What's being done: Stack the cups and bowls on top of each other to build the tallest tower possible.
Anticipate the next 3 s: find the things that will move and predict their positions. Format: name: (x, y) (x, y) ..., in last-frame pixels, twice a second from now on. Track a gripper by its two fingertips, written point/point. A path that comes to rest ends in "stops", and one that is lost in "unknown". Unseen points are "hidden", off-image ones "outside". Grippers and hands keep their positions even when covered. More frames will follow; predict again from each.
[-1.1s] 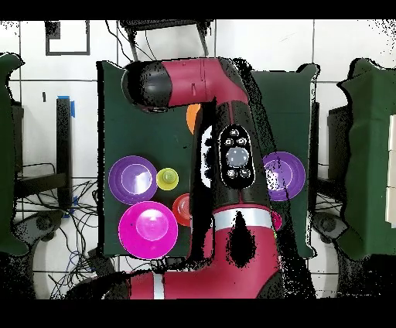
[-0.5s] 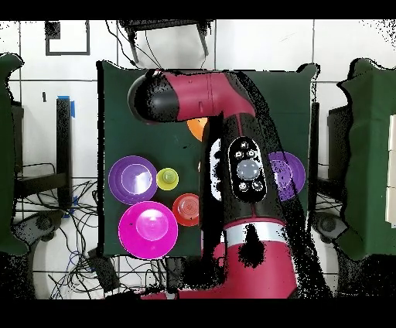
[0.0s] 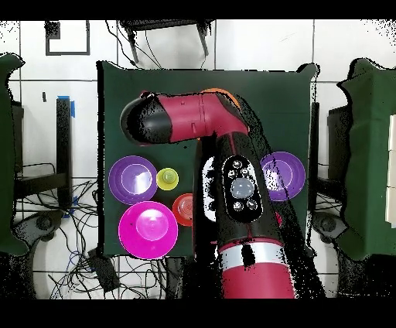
gripper: (162, 99)/(175, 104) (162, 98)/(176, 103) (162, 96)/(176, 102) (168, 96)/(182, 103) (182, 85)/(196, 91) (200, 80)/(214, 88) (222, 86)/(235, 94)

